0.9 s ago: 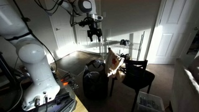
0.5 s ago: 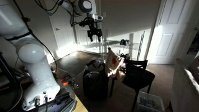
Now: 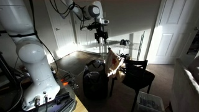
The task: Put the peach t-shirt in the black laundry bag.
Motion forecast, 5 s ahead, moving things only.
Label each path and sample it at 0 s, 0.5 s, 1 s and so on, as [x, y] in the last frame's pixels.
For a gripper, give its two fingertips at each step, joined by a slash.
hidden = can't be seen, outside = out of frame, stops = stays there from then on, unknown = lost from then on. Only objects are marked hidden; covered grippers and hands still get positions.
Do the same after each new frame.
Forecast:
peach t-shirt: [114, 65] [114, 65] [114, 65] [114, 65] [114, 65] [115, 65] [114, 65] [114, 61] [113, 52] [108, 42] [105, 31]
gripper: [106, 43]/[99, 43] [111, 52]/[105, 51] [112, 55]/[107, 53] [115, 58]/[110, 56] [116, 58]/[112, 56] [115, 57]/[113, 56] [114, 57]/[113, 56] [115, 50]/[115, 50] [111, 38]/[110, 38] [107, 28]/[106, 28] [103, 17]/[102, 18]

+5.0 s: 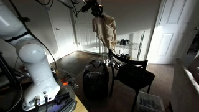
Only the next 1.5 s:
peach t-shirt: [105, 31] [95, 32] [96, 34] [98, 57]
gripper: [103, 17]/[102, 18] [94, 20]/[94, 20] [95, 21]/[95, 22] [95, 22]/[94, 23]

